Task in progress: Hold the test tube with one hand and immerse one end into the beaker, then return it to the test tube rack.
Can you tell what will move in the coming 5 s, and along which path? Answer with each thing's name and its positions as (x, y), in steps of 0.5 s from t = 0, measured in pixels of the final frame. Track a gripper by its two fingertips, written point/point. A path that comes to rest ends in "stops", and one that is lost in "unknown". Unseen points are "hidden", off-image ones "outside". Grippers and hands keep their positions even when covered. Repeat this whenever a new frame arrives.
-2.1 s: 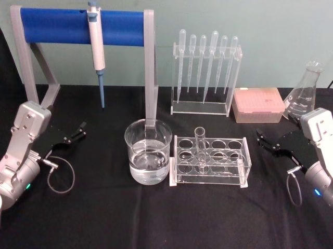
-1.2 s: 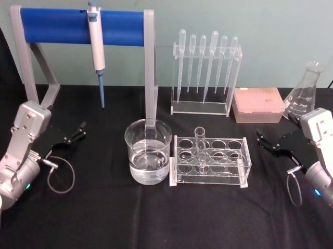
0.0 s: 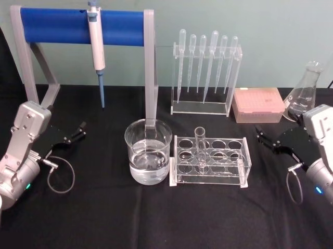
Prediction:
glass test tube: (201, 150) (201, 150) (201, 150) (201, 150) (201, 150) (201, 150) (201, 150) (201, 151) (201, 151) (203, 149) (208, 136)
robot's right gripper: (259, 132)/(288, 116) (262, 119)/(292, 100) (254, 156)/(274, 126) (234, 176)/(247, 141) (212, 175)/(223, 142) (194, 165)/(206, 131) (191, 164)/(204, 131) (192, 159)/(201, 135) (196, 151)/(200, 142) (197, 151)/(200, 143) (204, 133)/(208, 126)

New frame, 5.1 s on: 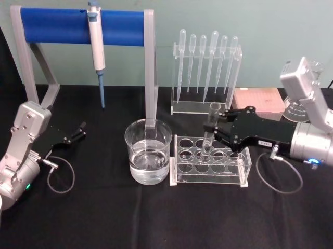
glass test tube: (210, 133) (213, 119) (216, 106) (217, 101) stops
robot's right gripper: (206, 130)/(210, 122) (213, 113)/(217, 106) (216, 97)/(220, 90) (216, 92)/(220, 85) stops

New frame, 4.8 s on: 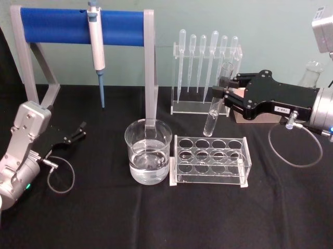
glass test tube: (217, 101) (217, 101) (217, 101) (217, 101) (217, 101) (217, 101) (217, 101) (217, 101) (217, 101) (217, 101) (203, 98)

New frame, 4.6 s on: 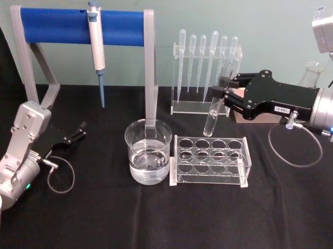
glass test tube: (217, 101) (199, 98) (181, 95) (165, 98) (155, 109) (154, 119) (154, 127) (155, 133) (155, 138) stops
robot's right gripper: (216, 93)/(220, 86) (214, 90)/(218, 83) (184, 83)/(188, 76) (161, 86)/(166, 79) (152, 100)/(156, 93) (150, 112)/(155, 106) (150, 120)/(154, 113) (151, 127)/(155, 121) (150, 135)/(155, 128) stops

